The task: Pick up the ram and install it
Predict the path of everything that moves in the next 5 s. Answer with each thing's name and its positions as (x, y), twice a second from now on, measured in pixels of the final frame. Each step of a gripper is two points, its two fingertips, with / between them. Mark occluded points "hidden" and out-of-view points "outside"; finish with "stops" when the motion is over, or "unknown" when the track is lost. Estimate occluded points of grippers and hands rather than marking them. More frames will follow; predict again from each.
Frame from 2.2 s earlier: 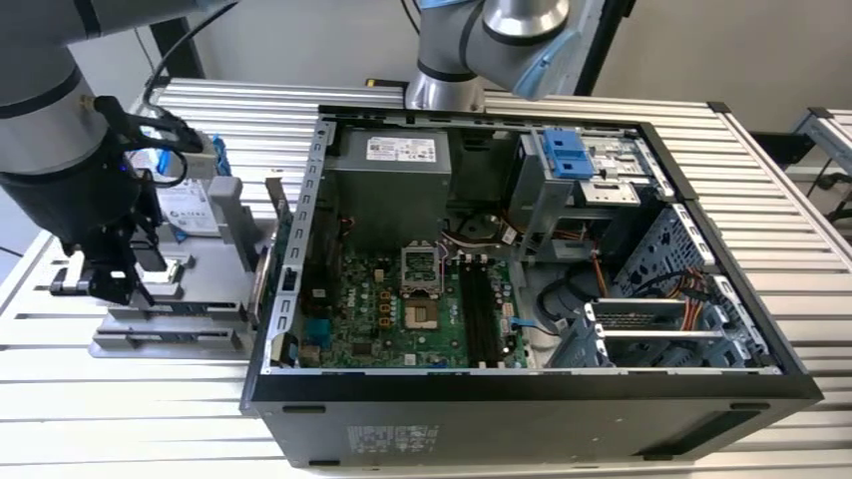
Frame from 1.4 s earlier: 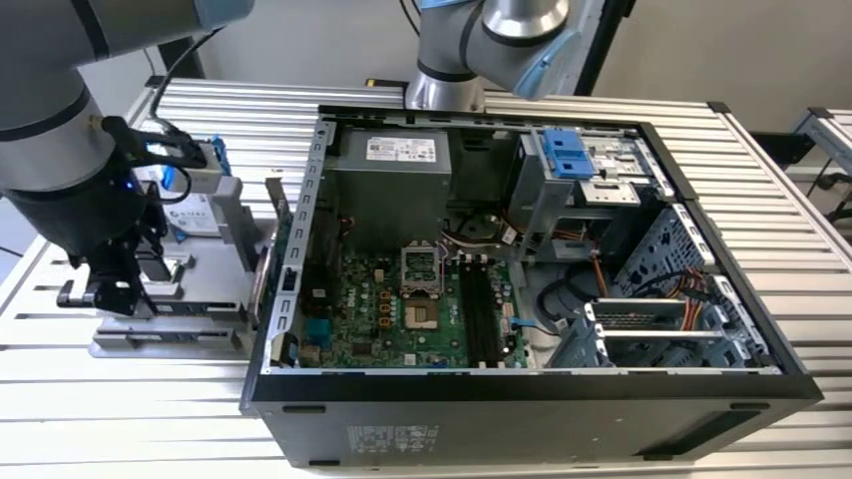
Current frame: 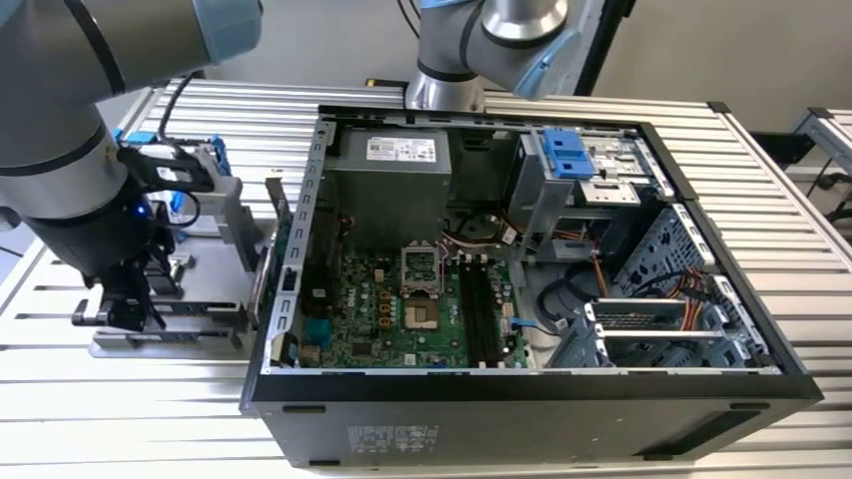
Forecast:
gripper: (167, 270)/(139, 344) (169, 276)/(141, 349) (171, 282)/(144, 355) (173, 286)/(147, 359) (175, 291)/(149, 363) (176, 294)/(151, 366) (176, 294)/(151, 366) (168, 334)/(168, 334) stops

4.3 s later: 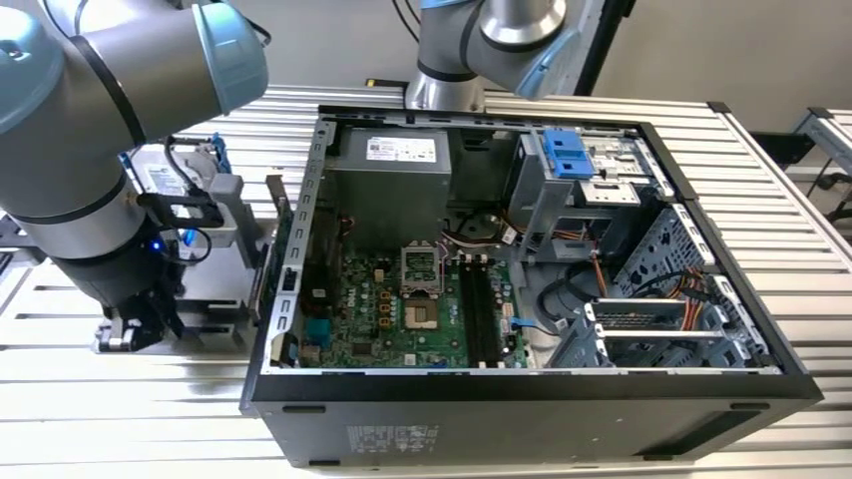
RAM stick: (169, 334) (169, 334) (168, 333) (164, 327) (161, 321) (157, 316) (152, 311) (148, 307) (144, 303) (140, 298) (137, 293)
gripper: (168, 334)/(168, 334) (168, 334)/(168, 334) (168, 334)/(168, 334) (164, 328)/(164, 328) (159, 322)/(159, 322) (156, 317)/(156, 317) (153, 313)/(153, 313) (151, 309)/(151, 309) (147, 304)/(147, 304) (143, 298)/(143, 298) (139, 292)/(139, 292)

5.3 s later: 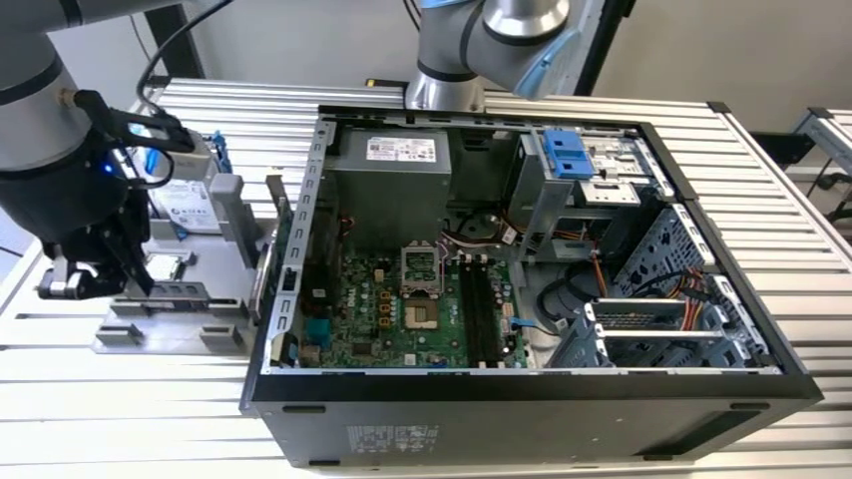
RAM stick: (134, 290) (131, 285) (127, 279) (123, 274) (118, 267) (113, 260) (108, 253) (102, 245) (97, 237) (91, 229) (87, 222)
gripper: (136, 289)/(136, 289) (133, 284)/(133, 284) (129, 279)/(129, 279) (125, 272)/(125, 272) (119, 264)/(119, 264) (114, 257)/(114, 257) (109, 249)/(109, 249) (102, 240)/(102, 240) (96, 231)/(96, 231) (90, 222)/(90, 222) (88, 220)/(88, 220)

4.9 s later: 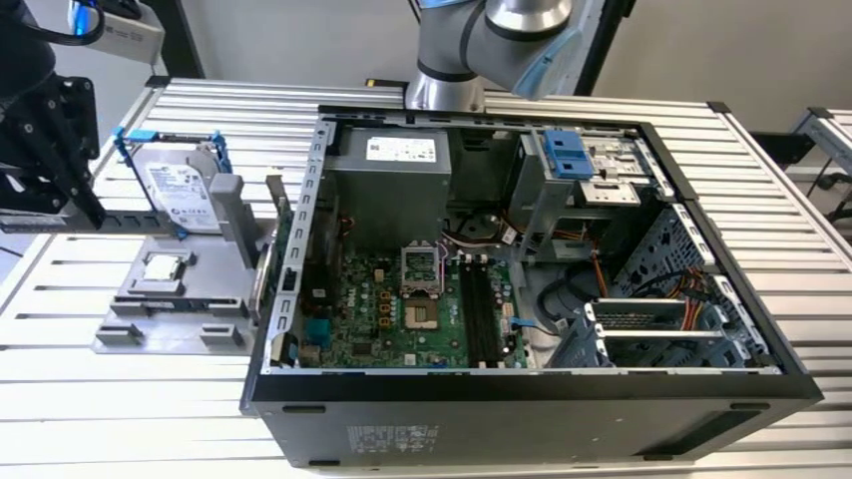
RAM stick: (87, 222) (91, 222) (103, 222) (113, 222) (121, 221) (124, 218) (131, 218) (146, 218) (163, 218) (181, 218) (206, 218)
gripper: (88, 220)/(88, 220) (94, 220)/(94, 220) (111, 220)/(111, 220) (124, 220)/(124, 220) (127, 219)/(127, 219) (126, 216)/(126, 216) (136, 216)/(136, 216) (154, 216)/(154, 216) (172, 216)/(172, 216) (193, 216)/(193, 216) (216, 216)/(216, 216)

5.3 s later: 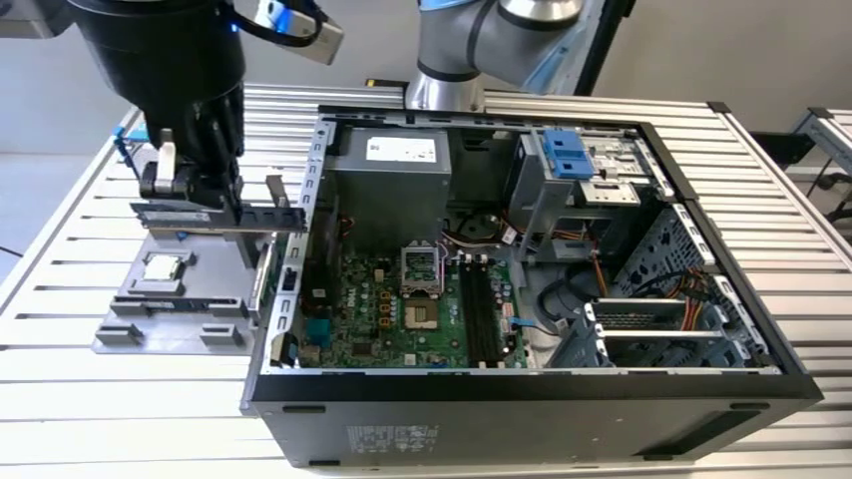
RAM stick: (221, 218) (243, 218) (266, 218) (292, 218) (315, 219) (339, 220) (363, 220) (385, 220) (408, 220) (430, 220) (452, 220)
gripper: (229, 216)/(229, 216) (254, 217)/(254, 217) (280, 217)/(280, 217) (301, 217)/(301, 217) (325, 218)/(325, 218) (348, 218)/(348, 218) (369, 218)/(369, 218) (391, 219)/(391, 219) (415, 219)/(415, 219) (437, 219)/(437, 219) (460, 220)/(460, 220)

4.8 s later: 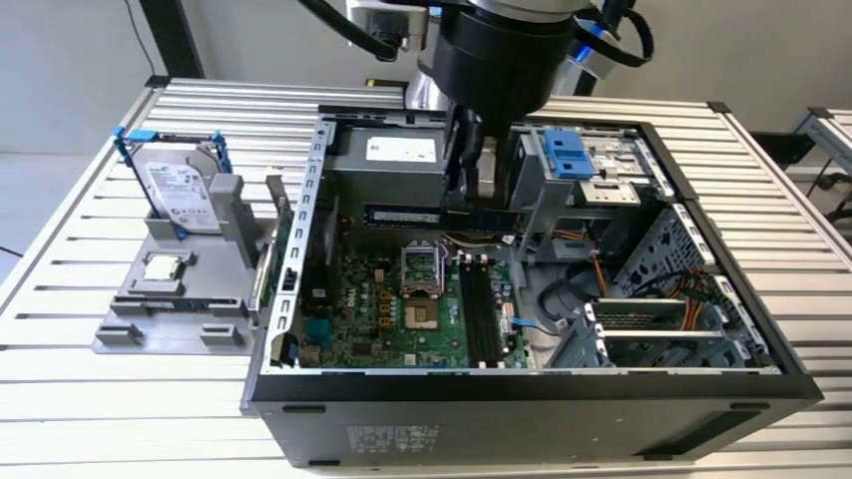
RAM stick: (443, 220) (465, 220) (487, 220) (509, 220) (522, 220) (526, 216) (524, 209) (522, 196) (520, 184) stops
gripper: (451, 219)/(451, 219) (473, 220)/(473, 220) (495, 220)/(495, 220) (516, 220)/(516, 220) (532, 220)/(532, 220) (536, 221)/(536, 221) (532, 209)/(532, 209) (528, 194)/(528, 194) (525, 184)/(525, 184) stops

